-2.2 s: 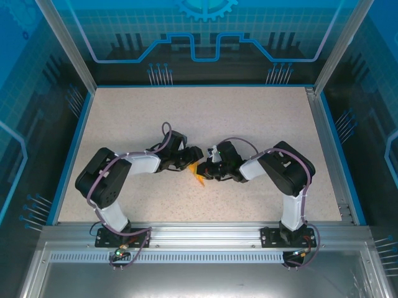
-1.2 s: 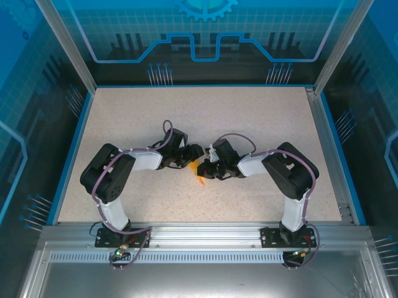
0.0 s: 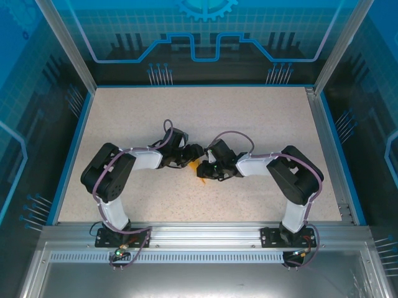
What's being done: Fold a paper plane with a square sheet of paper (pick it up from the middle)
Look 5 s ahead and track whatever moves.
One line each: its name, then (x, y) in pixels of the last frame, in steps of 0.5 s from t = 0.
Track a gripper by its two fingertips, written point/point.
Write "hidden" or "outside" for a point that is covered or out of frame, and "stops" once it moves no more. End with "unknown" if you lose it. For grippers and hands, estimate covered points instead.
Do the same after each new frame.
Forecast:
robot's right gripper: (198, 174)/(201, 175) (197, 173)/(202, 174) (199, 174)/(204, 174) (200, 174)/(203, 174) (203, 175)/(207, 176) (197, 172)/(197, 172) (196, 174)/(196, 174) (200, 177)/(200, 177) (201, 179)/(201, 179) (205, 182)/(206, 182) (193, 176)/(193, 176)

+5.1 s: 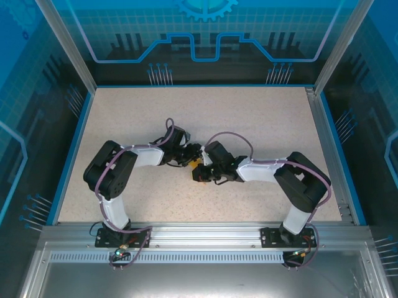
robot's left gripper: (195, 160)/(204, 155) (195, 160)/(204, 155) (195, 160)/(204, 155) (195, 160)/(204, 155) (196, 160)/(204, 155) (196, 160)/(204, 155) (195, 150)/(203, 145) (196, 159)/(204, 154) (194, 158)/(203, 153) (186, 154)/(194, 148) (176, 144)/(184, 138)
robot's right gripper: (193, 177)/(193, 177) (200, 179)/(200, 179) (202, 180)/(202, 180) (203, 175)/(207, 176) (198, 171)/(202, 172) (197, 172)/(198, 172) (198, 175)/(198, 175) stops

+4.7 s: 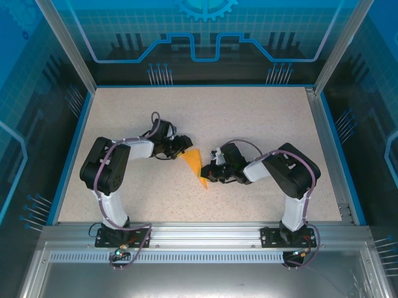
robot's left gripper: (183, 152)/(191, 146) (178, 141)/(185, 136) (197, 157)/(204, 153) (196, 164)/(203, 160) stops
robot's right gripper: (199, 176)/(199, 176) (199, 176)/(199, 176) (199, 176)/(199, 176) (200, 175)/(201, 175) (200, 173)/(200, 173) (197, 177)/(197, 177) (200, 179)/(200, 179) (200, 179)/(200, 179) (201, 180)/(201, 180) (207, 185)/(207, 185) (214, 189)/(214, 189)

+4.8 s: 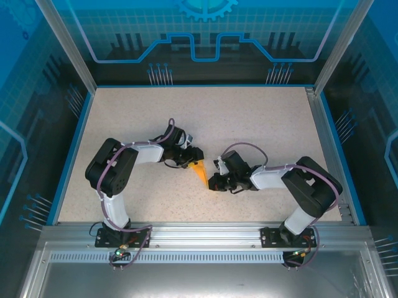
orange paper plane: (196, 163) (195, 162) (195, 161) (195, 162) (194, 163) (192, 164) (192, 164) (192, 164) (198, 159) (208, 157) (214, 158)
robot's left gripper: (196, 163)/(203, 160) (194, 160)/(203, 155) (183, 153)/(198, 150) (184, 160)/(199, 159) (180, 162)/(185, 161) (180, 165)/(181, 165) (180, 165)/(181, 164) (180, 163)/(182, 162) (176, 159)/(185, 157) (168, 153)/(178, 149) (165, 153)/(175, 149)
robot's right gripper: (209, 187)/(209, 187) (222, 177)/(226, 177) (223, 172)/(232, 174) (217, 175)/(227, 176) (206, 172)/(215, 173) (196, 166)/(205, 166) (193, 171)/(200, 170) (191, 173)/(196, 172) (198, 170)/(198, 170) (217, 159)/(217, 159) (216, 165)/(218, 165)

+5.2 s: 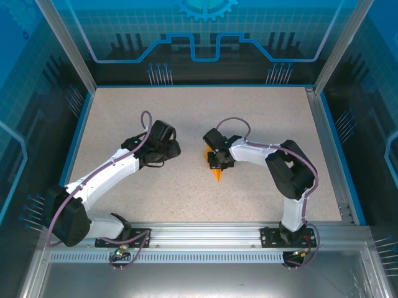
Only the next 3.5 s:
robot's left gripper: (165, 153)/(175, 149) (165, 153)/(175, 149) (165, 153)/(175, 149) (152, 151)/(169, 145) (116, 150)/(138, 142) (121, 144)/(143, 140) (124, 142)/(145, 139) (124, 141)/(145, 138)
robot's right gripper: (215, 165)/(218, 165) (212, 165)/(218, 165) (209, 164)/(218, 164) (229, 142)/(244, 143) (271, 152)/(290, 153) (258, 142)/(276, 139) stops

